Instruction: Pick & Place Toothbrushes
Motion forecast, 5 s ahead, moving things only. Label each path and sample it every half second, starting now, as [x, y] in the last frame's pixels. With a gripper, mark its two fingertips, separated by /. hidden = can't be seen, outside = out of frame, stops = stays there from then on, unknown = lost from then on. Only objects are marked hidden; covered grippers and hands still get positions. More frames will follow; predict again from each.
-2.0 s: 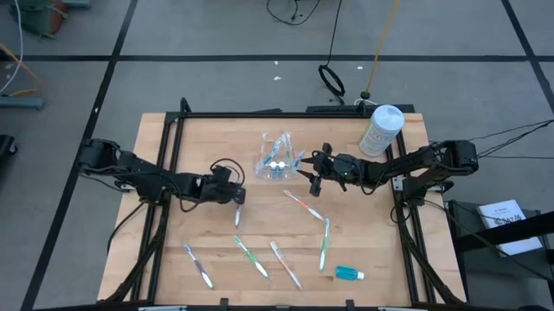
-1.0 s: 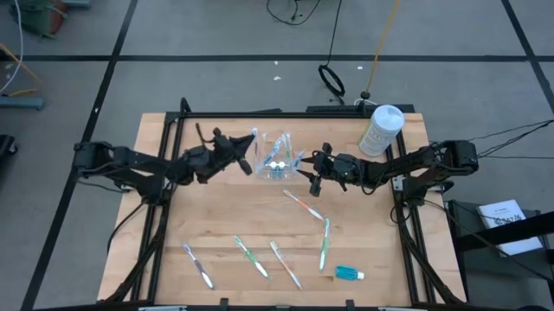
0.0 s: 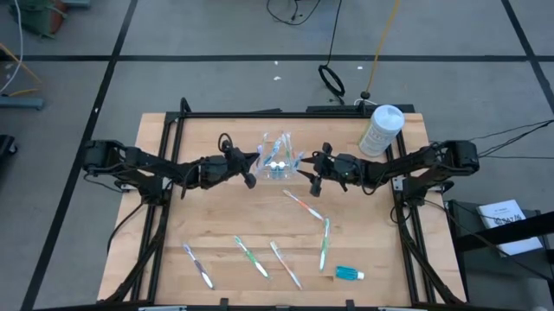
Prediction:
robot's left gripper: [259, 154]/[260, 155] [257, 151]/[261, 158] [251, 145]/[257, 153] [251, 145]/[257, 152] [251, 144]/[258, 152] [251, 140]/[258, 147] stops
robot's right gripper: [296, 169]/[299, 160] [315, 177]/[318, 168] [332, 218]/[331, 208] [347, 269]/[341, 258] [342, 287]/[339, 276] [355, 283]/[352, 273] [361, 284]/[358, 274] [357, 268]/[356, 258] [349, 269]/[348, 259] [327, 267]/[329, 261] [329, 257]/[333, 252]

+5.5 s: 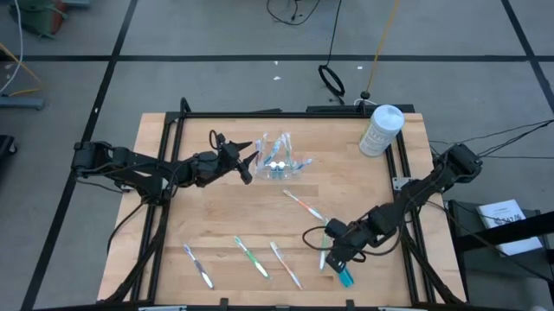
small teal mouthwash bottle: [344, 274] [344, 274] [344, 274] [345, 274] [347, 274] [322, 248] [288, 193] [279, 158] [276, 155] [276, 157] [276, 159]
robot's right gripper: [333, 259]/[335, 256] [334, 266]/[338, 261] [334, 265]/[339, 260] [333, 270]/[337, 265] [336, 270]/[338, 266] [315, 245]/[316, 241] [280, 186]/[280, 180] [277, 149]/[278, 145] [272, 152]/[274, 147] [271, 153]/[275, 146] [276, 163]/[278, 156]

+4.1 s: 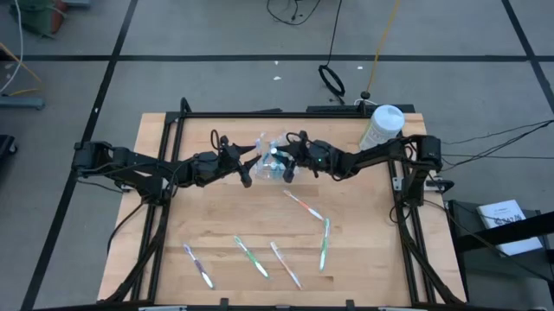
orange and white toothbrush: [304, 205] [304, 205] [304, 205] [304, 205] [304, 205] [300, 192] [295, 176] [286, 156] [281, 150] [279, 148] [279, 144]
robot's right gripper: [272, 153]/[275, 147] [271, 152]/[275, 145] [281, 173]/[282, 165] [297, 200]/[299, 193] [292, 200]/[294, 194] [297, 198]/[297, 197] [290, 174]/[290, 174] [285, 152]/[285, 152] [282, 143]/[282, 143] [282, 141]/[282, 141] [284, 137]/[284, 137]

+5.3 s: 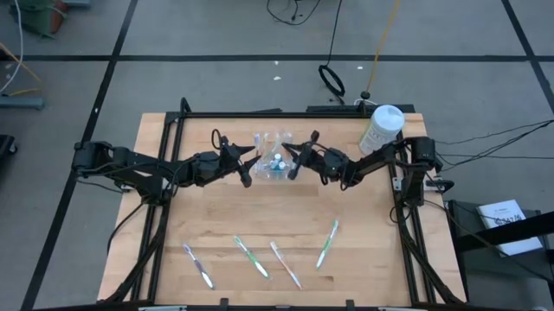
robot's left gripper: [255, 147]/[261, 156] [255, 148]/[261, 156] [255, 149]/[260, 158] [255, 150]/[260, 158] [255, 150]/[260, 158] [255, 150]/[260, 158] [264, 174]/[265, 184] [254, 224]/[252, 232] [200, 255]/[208, 259] [187, 251]/[196, 252] [187, 253]/[196, 254]
robot's right gripper: [282, 144]/[282, 144] [287, 146]/[287, 146] [295, 156]/[295, 156] [296, 164]/[296, 163] [295, 162]/[296, 161] [299, 154]/[305, 148] [311, 153]/[317, 146] [312, 154]/[317, 147] [313, 144]/[319, 138] [315, 129]/[323, 123] [305, 130]/[311, 123]

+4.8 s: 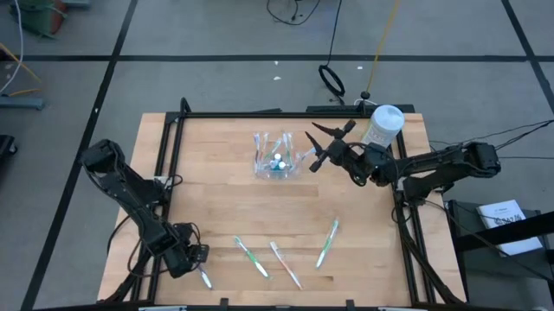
purple and white toothbrush: [198, 266] [214, 249] [230, 232] [241, 204] [252, 177] [260, 156] stops
robot's left gripper: [184, 255]/[194, 257] [192, 252]/[194, 252] [235, 223]/[235, 223] [259, 167]/[259, 167] [258, 140]/[258, 140] [263, 150]/[263, 150] [263, 157]/[263, 157] [258, 155]/[262, 160] [249, 146]/[253, 152] stops
robot's right gripper: [307, 130]/[313, 123] [305, 130]/[311, 122] [306, 129]/[312, 122] [304, 134]/[310, 126] [300, 145]/[305, 137] [299, 155]/[303, 146] [299, 155]/[303, 147] [296, 166]/[299, 157] [291, 190]/[292, 181] [313, 231]/[313, 223] [332, 238]/[337, 236]

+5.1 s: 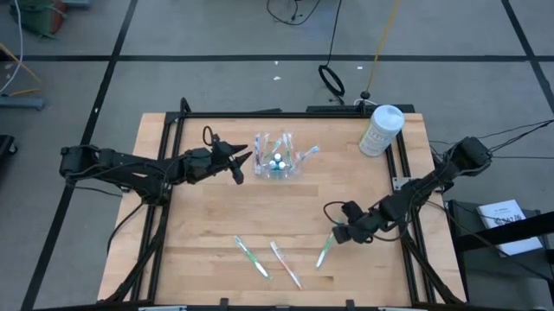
green and white toothbrush: [327, 244] [327, 244] [328, 239] [322, 221] [311, 194] [301, 167] [296, 159] [294, 161] [295, 163] [299, 166] [300, 167]
robot's left gripper: [248, 146]/[252, 152] [248, 146]/[252, 152] [248, 146]/[252, 152] [248, 146]/[252, 152] [248, 146]/[252, 152] [248, 146]/[252, 152] [247, 148]/[252, 154] [249, 152]/[253, 159] [256, 173]/[257, 180] [255, 205]/[253, 212] [254, 227]/[255, 233]
robot's right gripper: [335, 237]/[340, 235] [331, 232]/[335, 230] [332, 224]/[333, 223] [310, 193]/[310, 193] [302, 152]/[302, 152] [303, 143]/[303, 143] [298, 150]/[298, 150] [297, 156]/[297, 155] [295, 158]/[298, 150] [300, 151]/[305, 140] [309, 139]/[315, 129]

